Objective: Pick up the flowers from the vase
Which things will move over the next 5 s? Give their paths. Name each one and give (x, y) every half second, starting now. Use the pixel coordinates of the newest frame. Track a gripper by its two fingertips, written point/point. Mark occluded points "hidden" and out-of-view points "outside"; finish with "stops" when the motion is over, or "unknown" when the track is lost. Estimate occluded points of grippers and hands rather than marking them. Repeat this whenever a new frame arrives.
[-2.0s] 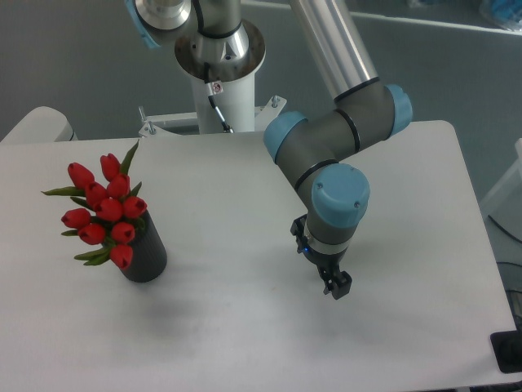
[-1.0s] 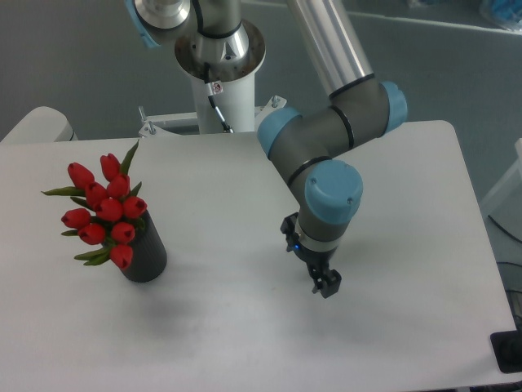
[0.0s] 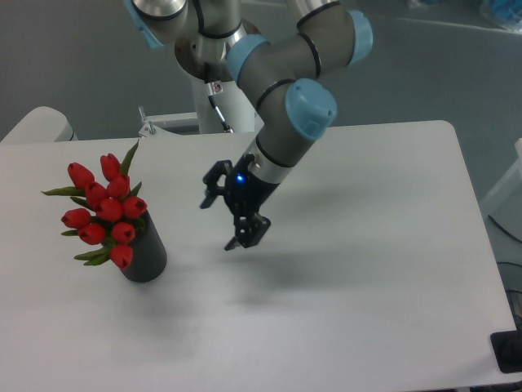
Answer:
bouquet of red tulips: (109, 216) (109, 216) (109, 216) (109, 216) (109, 216) (109, 216) (102, 216) (103, 215) (108, 203) (116, 187) (130, 175)
gripper: (229, 247)/(206, 209) (200, 242)/(174, 202) (182, 242)/(153, 201) (157, 239)/(131, 197) (140, 237)/(116, 192) (126, 236)/(104, 191) (120, 236)/(102, 200) (110, 223)/(105, 214) (112, 214)/(107, 204) (114, 200)/(108, 190) (124, 192)/(117, 182)

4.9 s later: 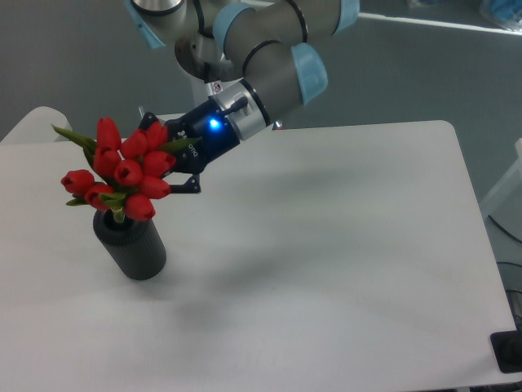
bouquet of red tulips: (125, 177) (146, 166) (192, 157) (249, 153) (316, 198) (344, 235) (328, 257) (319, 273) (316, 285) (316, 291) (316, 292)
gripper: (121, 194)/(115, 183) (138, 187)/(131, 176) (166, 176)/(158, 164) (227, 181)/(218, 169) (297, 229)/(287, 219) (329, 251)/(324, 247) (324, 269)/(319, 267) (320, 275)/(316, 273) (321, 287)/(316, 284) (327, 287)/(322, 284) (325, 286)/(321, 282)

